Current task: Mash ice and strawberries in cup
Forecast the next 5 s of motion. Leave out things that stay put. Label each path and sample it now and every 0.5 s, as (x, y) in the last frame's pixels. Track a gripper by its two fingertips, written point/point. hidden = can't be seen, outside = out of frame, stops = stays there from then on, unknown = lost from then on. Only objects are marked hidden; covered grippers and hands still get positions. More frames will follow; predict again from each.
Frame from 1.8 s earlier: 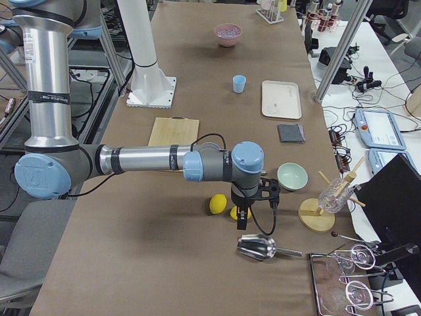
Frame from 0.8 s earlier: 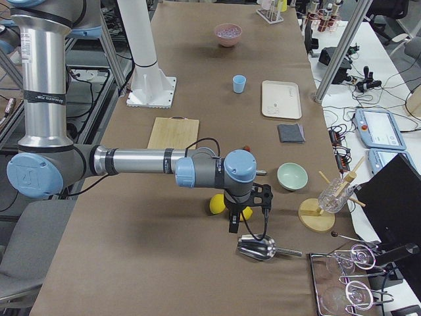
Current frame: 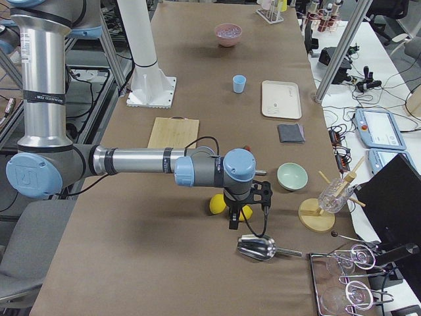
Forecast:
robot's left gripper: outside outside outside outside outside outside outside outside (242, 4)/(243, 8) (235, 16)/(236, 21) (232, 23)/(234, 27)
robot's right gripper: (235, 201)/(234, 225) (235, 202)/(234, 225) (237, 201)/(236, 224) (242, 198)/(241, 222) (245, 197)/(245, 220) stops

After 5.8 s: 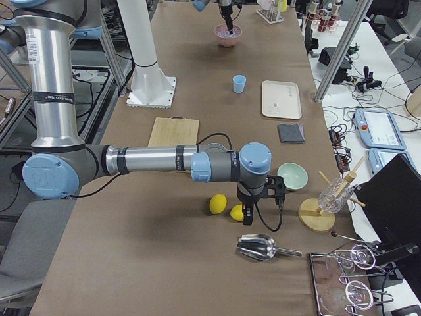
clear ice cube: (225, 36) (225, 36) (225, 36) (225, 36) (225, 36) (225, 36) (225, 36) (225, 35) (226, 33) (228, 34) (233, 43)
robot's left gripper: (230, 32)/(232, 36) (228, 35)/(230, 39) (226, 37)/(228, 41) (225, 36)/(227, 40) (225, 37)/(227, 40) (225, 37)/(227, 41) (225, 38)/(226, 41) (225, 40)/(226, 41) (227, 37)/(227, 38) (229, 29)/(230, 30) (239, 29)/(240, 29)

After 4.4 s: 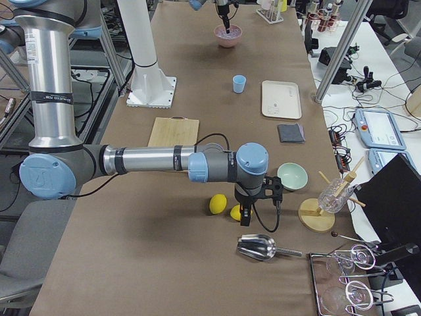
clear ice cube: (226, 32) (232, 41) (238, 51) (244, 60) (241, 70) hidden hidden hidden hidden hidden hidden
robot's left gripper: (229, 32)/(229, 33) (236, 27)/(236, 27) (246, 41)/(248, 41) (246, 60)/(247, 61) (242, 72)/(244, 73) (242, 76)/(243, 77) (239, 72)/(243, 76) (241, 50)/(243, 56) (239, 29)/(239, 36) (234, 27)/(234, 32) (234, 29)/(234, 34)

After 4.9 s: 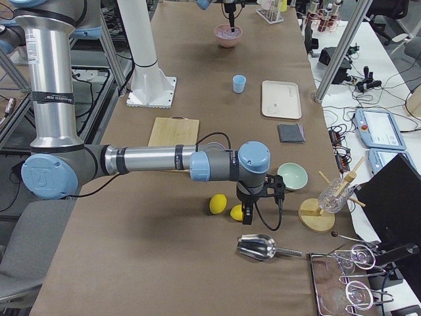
robot's left gripper: (234, 28)/(234, 33) (233, 32)/(233, 36) (232, 33)/(231, 38) (231, 35)/(231, 39) (230, 36)/(229, 41) (230, 38)/(229, 42) (228, 39)/(228, 41) (228, 39)/(228, 41) (229, 34)/(229, 35) (239, 28)/(239, 29) (249, 45)/(249, 46)

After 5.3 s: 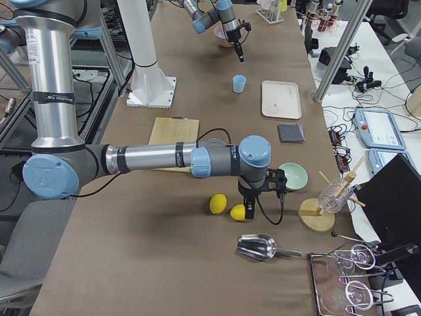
robot's left gripper: (242, 63)/(243, 64) (242, 73)/(242, 74) (241, 76)/(241, 77) (239, 66)/(241, 71) (239, 36)/(239, 43) (232, 25)/(230, 31) (230, 25)/(228, 31) (230, 27)/(228, 33) (228, 30)/(226, 36) (228, 34)/(227, 38) (229, 35)/(227, 39)

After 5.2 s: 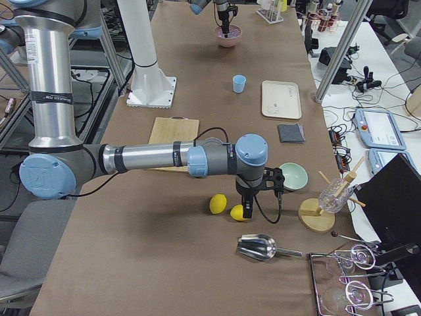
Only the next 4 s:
robot's left gripper: (228, 35)/(227, 39) (228, 35)/(227, 39) (228, 36)/(226, 40) (227, 37)/(226, 40) (226, 34)/(225, 35) (234, 27)/(233, 28) (248, 34)/(248, 35) (241, 57)/(241, 58) (240, 71)/(241, 73)

